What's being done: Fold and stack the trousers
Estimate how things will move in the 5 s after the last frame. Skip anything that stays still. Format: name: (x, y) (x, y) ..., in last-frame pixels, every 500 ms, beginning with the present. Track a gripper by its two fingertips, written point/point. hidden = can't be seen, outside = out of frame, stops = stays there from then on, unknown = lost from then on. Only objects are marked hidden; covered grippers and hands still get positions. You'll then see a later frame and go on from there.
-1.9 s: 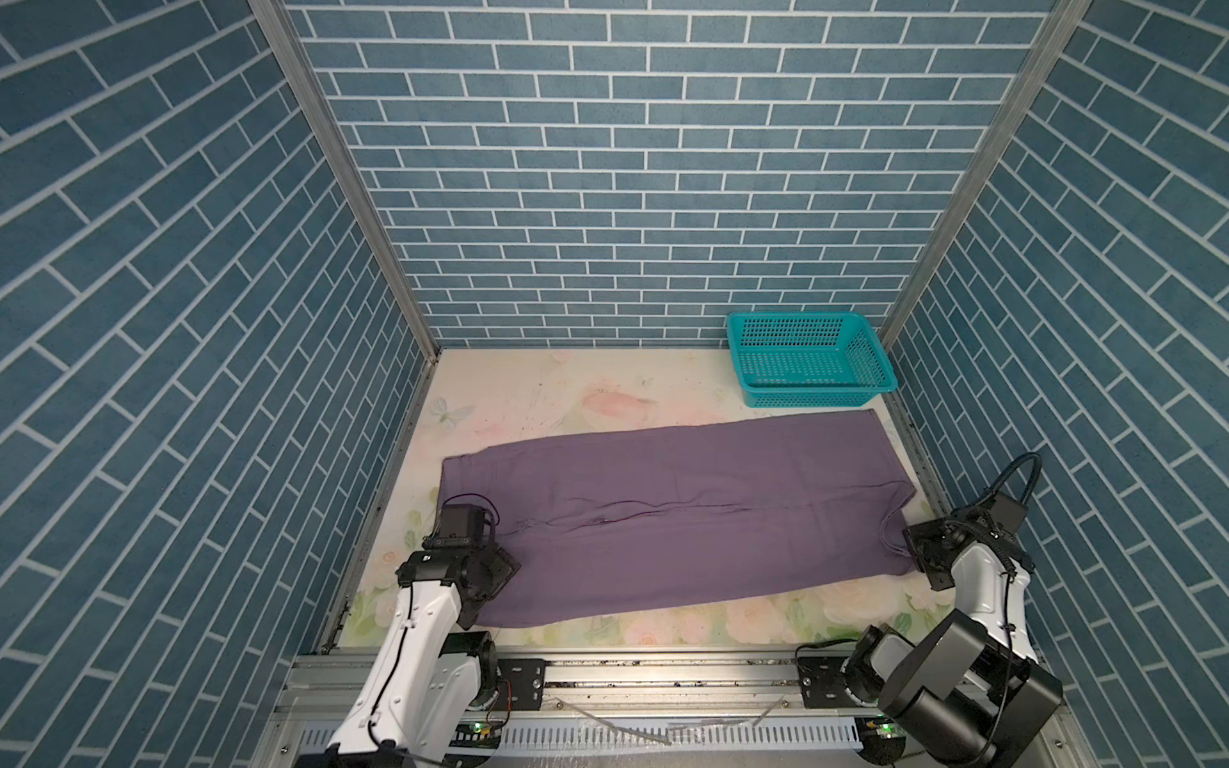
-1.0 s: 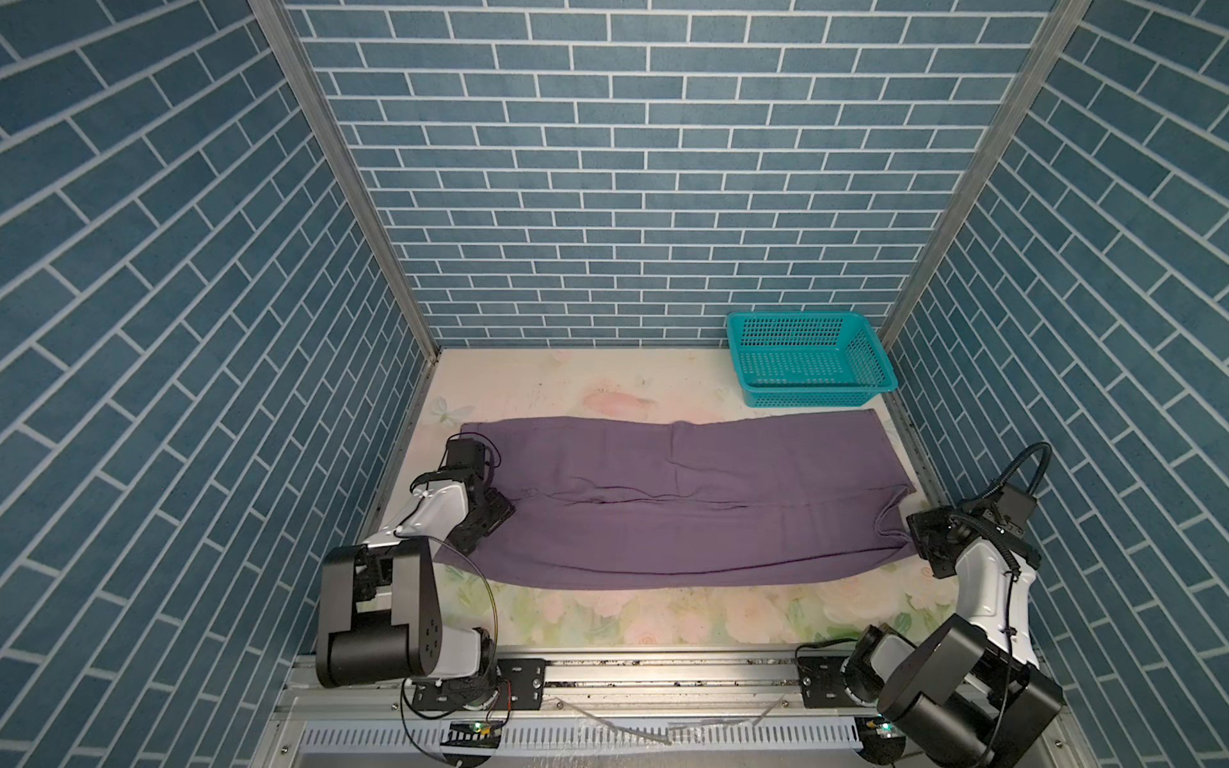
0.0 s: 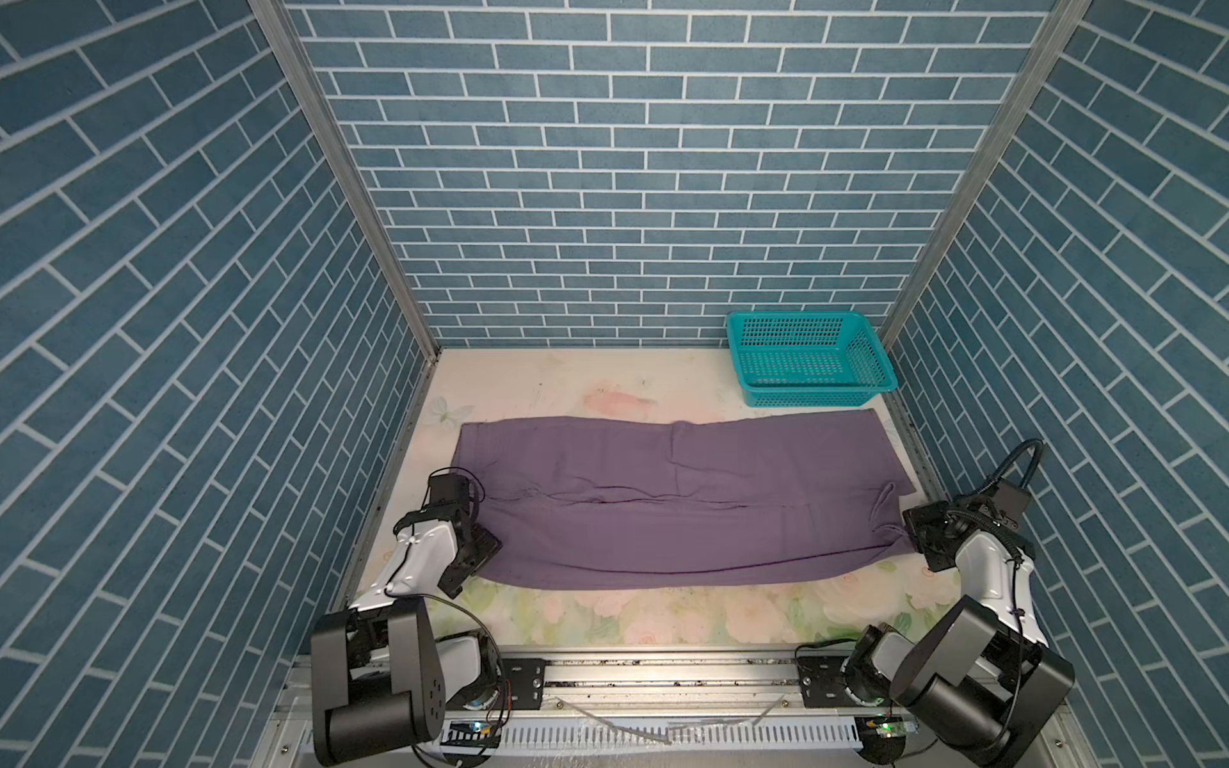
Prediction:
purple trousers: (680, 501) (676, 487) (677, 479) (682, 483) (670, 482) (657, 481) (652, 480) (659, 480) stops
robot's left gripper: (462, 585)/(489, 555) (475, 556)/(476, 554) (414, 493)/(415, 491) (405, 485)/(407, 482) (422, 505)/(423, 502) (444, 483)/(446, 481) (453, 473)/(455, 471) (457, 467)/(459, 464) (471, 451)/(473, 450) stops
robot's right gripper: (908, 527)/(908, 528) (911, 523)/(911, 524) (936, 499)/(936, 500) (945, 483)/(945, 484) (930, 471)/(931, 472) (922, 435)/(922, 436) (903, 434)/(904, 434) (948, 428)/(948, 429) (919, 450)/(919, 451) (904, 430)/(905, 431) (891, 423)/(892, 424)

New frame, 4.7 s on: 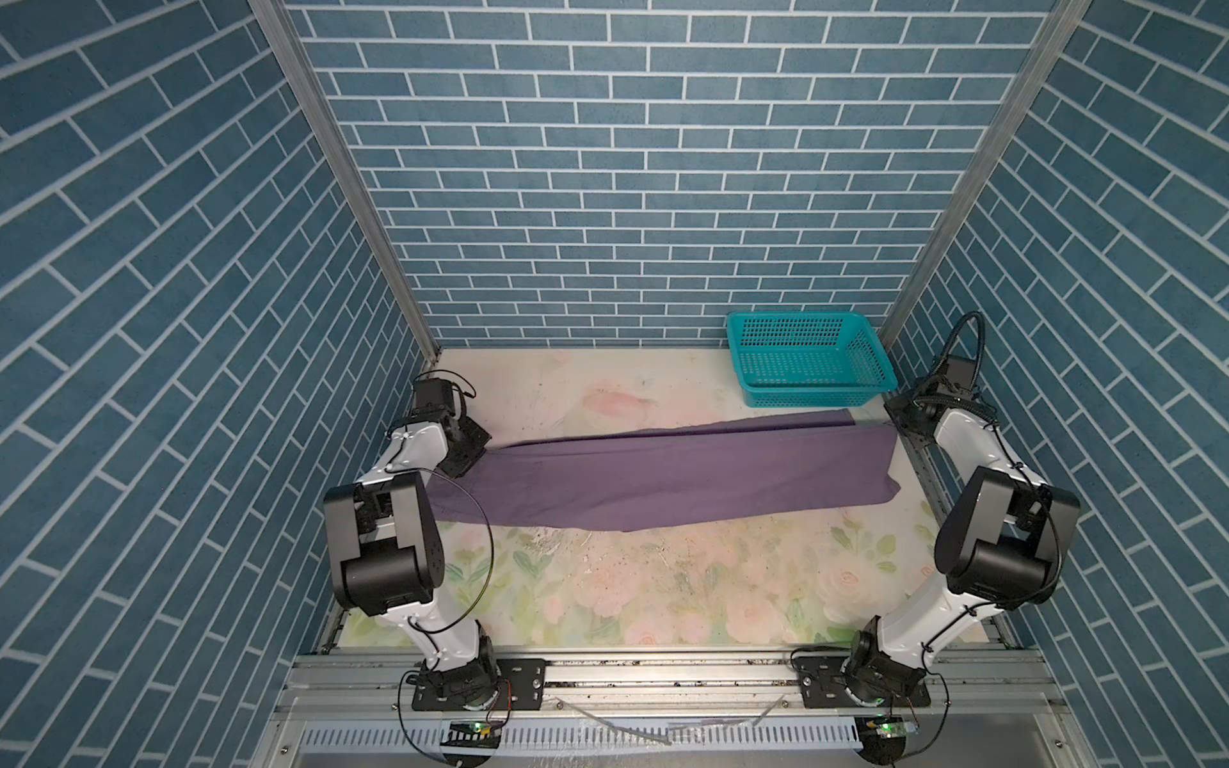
purple trousers: (664, 474) (663, 474) (663, 474) (665, 474) (665, 473) (661, 474) (658, 495) (656, 511) stops
robot's left gripper: (476, 453)/(478, 452) (472, 460)/(481, 449) (446, 454)/(463, 436) (496, 461)/(514, 450) (527, 470)/(554, 455) (528, 475)/(551, 459) (473, 505)/(494, 485) (491, 453)/(519, 436) (602, 444)/(638, 445) (679, 452)/(706, 466) (681, 470)/(696, 478)
robot's right gripper: (902, 417)/(903, 418) (886, 430)/(886, 431) (881, 415)/(899, 443) (858, 429)/(877, 449) (833, 472)/(857, 491) (842, 493)/(844, 494) (856, 545)/(860, 550) (885, 499)/(894, 510) stops

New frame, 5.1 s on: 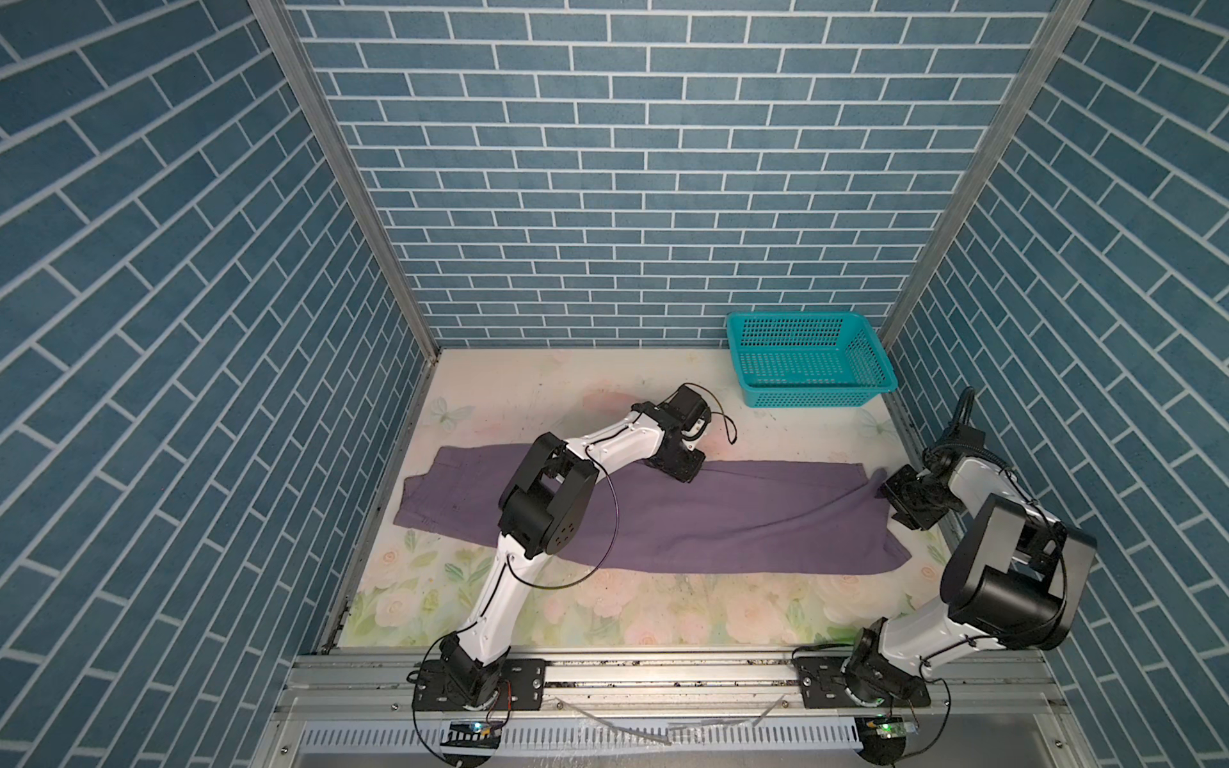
robot's left gripper: (685, 472)/(692, 476) (684, 466)/(685, 466) (666, 434)/(684, 442) (630, 436)/(650, 441) (503, 478)/(543, 464) (427, 457)/(465, 428) (441, 454)/(463, 441) (447, 451)/(447, 451) (402, 431)/(403, 430) (387, 466)/(388, 466) (391, 471)/(392, 470)

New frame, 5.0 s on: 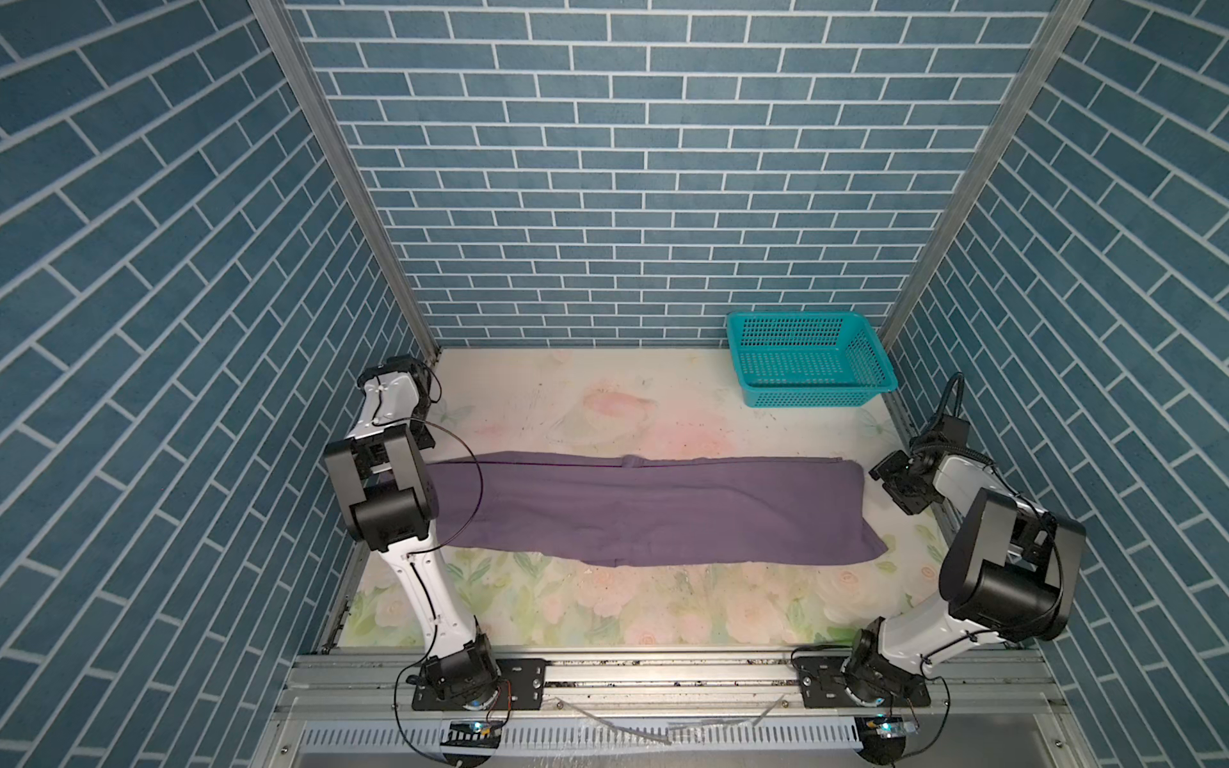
robot's left gripper: (392, 471)/(393, 471) (400, 473)/(401, 473) (388, 440)/(421, 432) (522, 421)/(537, 420) (465, 510)/(488, 501) (463, 556)/(491, 539) (465, 559)/(490, 542) (477, 551)/(478, 551) (478, 551)/(478, 551) (457, 543)/(461, 540) (447, 542)/(467, 526)
robot's right gripper: (875, 475)/(894, 497) (888, 484)/(888, 484) (898, 459)/(911, 471) (759, 430)/(765, 430) (646, 443)/(653, 439) (612, 462)/(618, 456) (609, 475)/(611, 473) (615, 464)/(615, 464) (624, 435)/(632, 428) (686, 428)/(697, 423) (722, 462)/(734, 458)

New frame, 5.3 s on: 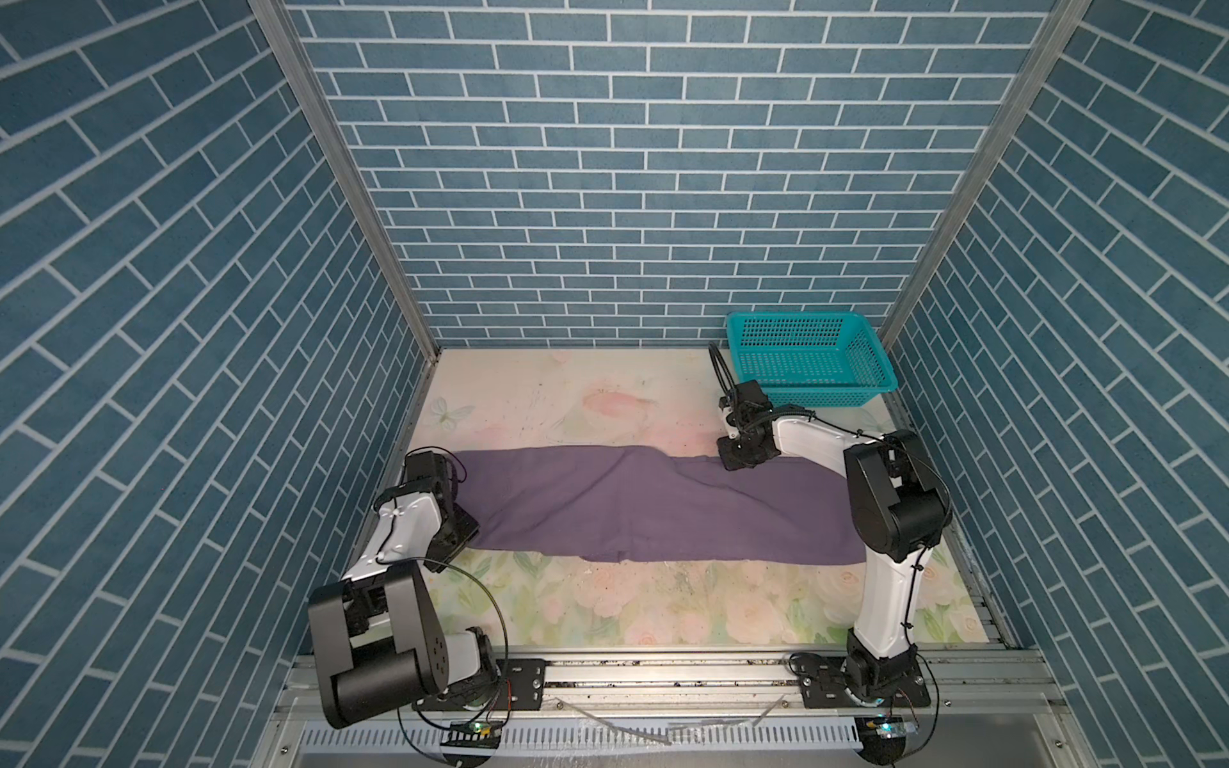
purple trousers: (636, 505) (636, 502) (636, 501) (635, 501) (634, 501) (640, 500) (649, 497) (644, 497) (622, 497) (611, 497) (605, 497)
robot's left gripper: (447, 561)/(465, 543) (453, 561)/(467, 545) (450, 558)/(463, 543) (490, 477)/(509, 467) (586, 473)/(603, 469) (600, 487)/(616, 484) (675, 476)/(692, 476) (717, 494)/(731, 495) (696, 495)/(707, 494) (649, 456)/(660, 452) (617, 484)/(646, 471)
robot's right gripper: (725, 460)/(737, 457) (746, 452)/(746, 452) (757, 446)/(774, 446) (830, 500)/(872, 524) (846, 548)/(874, 577) (876, 530)/(877, 532) (896, 507)/(898, 509) (884, 483)/(886, 485) (799, 445)/(801, 446) (721, 473)/(724, 473) (678, 530)/(693, 523)

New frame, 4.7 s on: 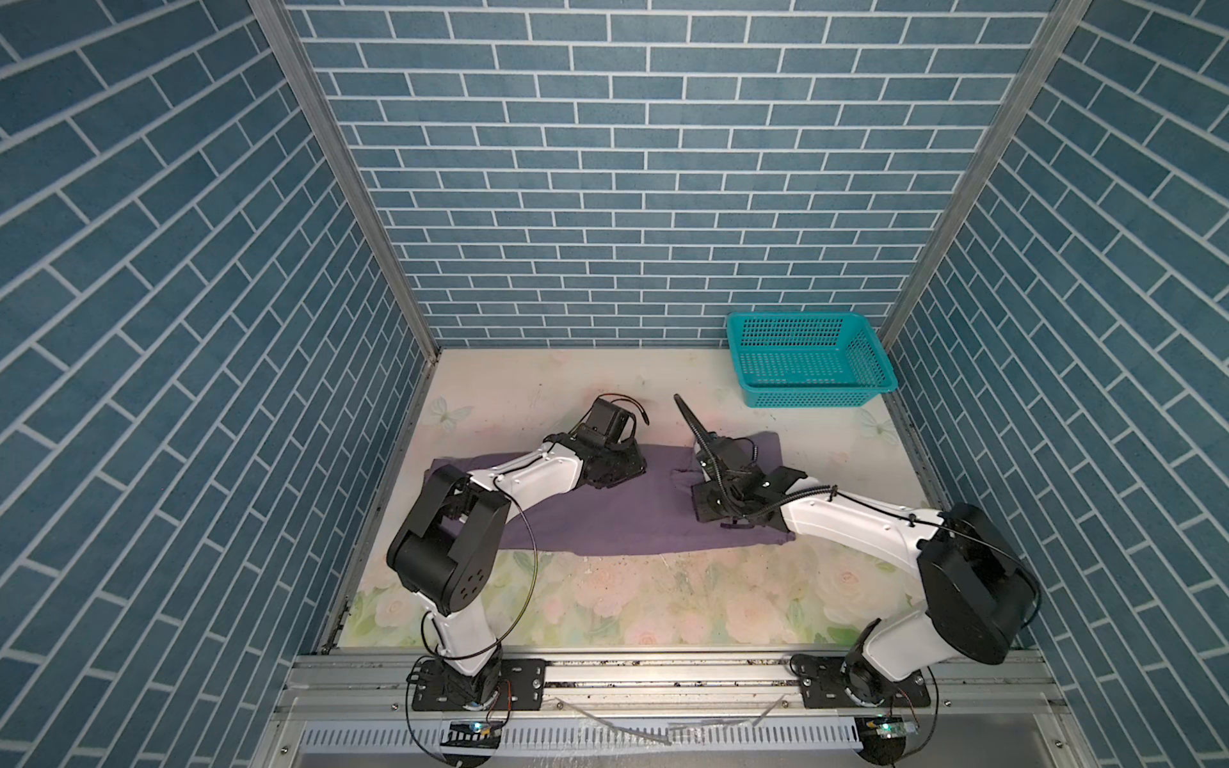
robot's left gripper: (631, 471)/(647, 464) (620, 489)/(654, 475) (655, 501)/(683, 495) (670, 498)/(671, 497) (610, 514)/(639, 509) (631, 466)/(645, 464) (612, 474)/(633, 471) (626, 468)/(627, 467) (602, 441)/(628, 436) (617, 457)/(636, 454) (631, 479)/(648, 476)
robot's right gripper: (699, 498)/(701, 497) (677, 521)/(704, 508) (761, 489)/(784, 491) (750, 502)/(769, 504) (733, 499)/(751, 501) (734, 500)/(752, 502) (737, 502)/(754, 505) (738, 499)/(754, 502) (737, 500)/(750, 502) (749, 489)/(762, 491) (756, 488)/(769, 490)

